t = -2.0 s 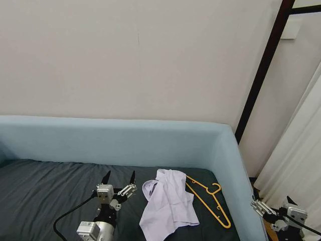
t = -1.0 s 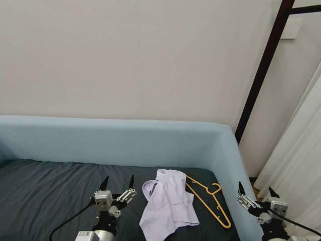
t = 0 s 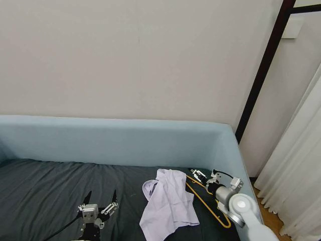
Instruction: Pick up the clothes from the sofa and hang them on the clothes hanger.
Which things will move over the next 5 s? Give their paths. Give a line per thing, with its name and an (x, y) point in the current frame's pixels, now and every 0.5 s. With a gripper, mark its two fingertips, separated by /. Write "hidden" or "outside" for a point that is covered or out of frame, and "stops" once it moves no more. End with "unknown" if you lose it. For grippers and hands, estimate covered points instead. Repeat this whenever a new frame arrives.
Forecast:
lavender shirt: (168, 204) (168, 204) (168, 204) (168, 204) (169, 199) (173, 192) (173, 154) (189, 149) (178, 160) (146, 173) (152, 204)
robot's left gripper: (91, 193)/(114, 191) (84, 194)/(108, 192) (83, 195)/(107, 193) (85, 194)/(109, 193) (89, 195)/(112, 194) (92, 193)/(115, 192) (89, 194)/(112, 193) (91, 193)/(114, 191) (88, 192)/(111, 190) (82, 193)/(106, 191) (79, 191)/(102, 189)
robot's right gripper: (199, 179)/(190, 169) (188, 180)/(177, 173) (189, 184)/(177, 179) (186, 185)/(181, 183) (181, 184)/(181, 184) (182, 145)/(182, 145) (182, 110)/(182, 110) (195, 92)/(195, 92) (176, 85)/(176, 85) (170, 124)/(170, 124) (182, 193)/(182, 193)

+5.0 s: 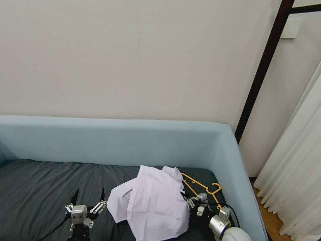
lavender shirt: (152, 204) (153, 204) (153, 204) (153, 204) (153, 204) (152, 200) (151, 193) (150, 186) (146, 150) (147, 137) (156, 169)
robot's left gripper: (79, 191)/(102, 189) (86, 191)/(108, 189) (78, 192)/(100, 190) (80, 199)/(103, 197) (77, 200)/(101, 198) (79, 201)/(103, 198) (80, 201)/(104, 198) (79, 198)/(103, 196) (72, 197)/(96, 194) (76, 196)/(100, 192) (78, 195)/(101, 192)
robot's right gripper: (182, 193)/(182, 193) (195, 210)/(192, 212) (199, 183)/(188, 185) (177, 173)/(164, 176) (168, 179)/(156, 183) (166, 182)/(160, 184) (163, 180)/(163, 180) (160, 137)/(160, 137) (154, 75)/(154, 75) (140, 29)/(140, 29) (167, 156)/(167, 156)

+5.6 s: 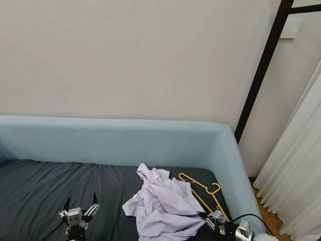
lavender shirt: (166, 207) (166, 207) (166, 207) (166, 207) (166, 207) (166, 207) (166, 207) (166, 206) (161, 182) (154, 130) (150, 142)
robot's left gripper: (70, 199)/(93, 194) (67, 197)/(91, 193) (70, 198)/(94, 193) (73, 198)/(96, 193) (74, 200)/(96, 195) (76, 200)/(98, 195) (76, 200)/(98, 195) (77, 200)/(99, 194) (84, 197)/(106, 192) (79, 196)/(102, 191) (87, 194)/(109, 191)
robot's right gripper: (199, 213)/(199, 213) (210, 223)/(210, 234) (187, 180)/(179, 196) (168, 174)/(156, 185) (162, 184)/(149, 195) (162, 186)/(151, 198) (163, 187)/(157, 193) (166, 186)/(166, 186) (170, 123)/(170, 123) (149, 38)/(149, 39) (154, 93)/(154, 93)

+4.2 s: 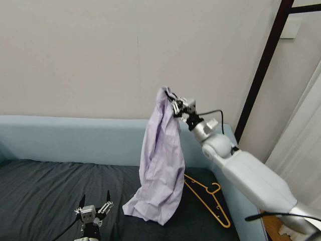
lavender shirt: (160, 168) (151, 123) (149, 155) (148, 173) (146, 173) (146, 173) (146, 173) (146, 173) (147, 167) (139, 139) (132, 116)
robot's left gripper: (85, 196)/(107, 192) (77, 196)/(100, 191) (101, 193)/(122, 195) (110, 190)/(130, 192) (120, 190)/(139, 191) (121, 185)/(139, 185) (128, 182)/(140, 181) (131, 181)/(134, 181) (120, 167)/(120, 167) (91, 100)/(91, 100) (65, 43)/(65, 43)
robot's right gripper: (167, 92)/(167, 92) (140, 10)/(140, 10) (160, 125)/(160, 125) (158, 124)/(158, 124) (155, 124)/(155, 124) (156, 125)/(156, 125) (156, 125)/(156, 125) (157, 125)/(157, 125) (164, 123)/(163, 123) (171, 102)/(171, 102) (186, 48)/(186, 48)

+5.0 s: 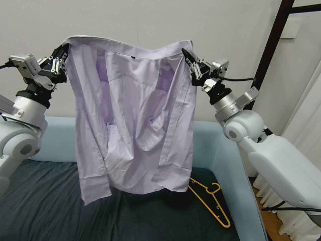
lavender shirt: (132, 116) (148, 130) (145, 143) (141, 156) (138, 168) (136, 182) (135, 193) stops
orange clothes hanger: (207, 197) (207, 197) (207, 197) (207, 197) (207, 197) (207, 197) (207, 197) (207, 197) (207, 197) (207, 197) (204, 190)
robot's left gripper: (65, 43)/(65, 43) (85, 73)/(85, 73) (79, 75)/(79, 75) (66, 68)/(66, 68) (99, 140)/(99, 140) (101, 140)/(101, 140) (104, 143)/(104, 143) (104, 146)/(104, 146) (103, 144)/(104, 144) stops
robot's right gripper: (186, 48)/(186, 48) (189, 59)/(189, 59) (191, 62)/(191, 62) (185, 61)/(184, 61) (179, 140)/(179, 140) (190, 157)/(186, 158) (209, 180)/(198, 184) (219, 190)/(205, 193) (220, 195)/(208, 198) (216, 199)/(212, 200) (218, 193)/(218, 193)

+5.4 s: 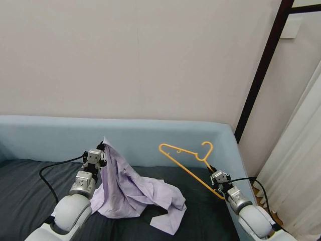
lavender shirt: (135, 193) (136, 193) (137, 193) (137, 193) (132, 194) (128, 194) (128, 197) (129, 194) (129, 190) (129, 188) (132, 183)
orange clothes hanger: (196, 165) (168, 175) (158, 176) (161, 173) (155, 171) (150, 171) (149, 178) (151, 172) (150, 166) (145, 167) (148, 163)
robot's left gripper: (102, 143)/(103, 143) (104, 141)/(104, 141) (108, 143)/(108, 143) (108, 142)/(108, 142) (117, 151)/(117, 151) (139, 169)/(139, 169) (121, 151)/(121, 151) (129, 161)/(129, 161) (129, 168)/(130, 168) (146, 171)/(146, 171) (123, 169)/(123, 169)
robot's right gripper: (209, 167)/(208, 167) (185, 177)/(184, 178) (172, 173)/(171, 174) (177, 172)/(177, 173) (172, 174)/(172, 174) (162, 169)/(161, 170) (166, 179)/(165, 180) (163, 172)/(162, 173) (168, 164)/(167, 165) (157, 168)/(157, 168) (168, 164)/(167, 164)

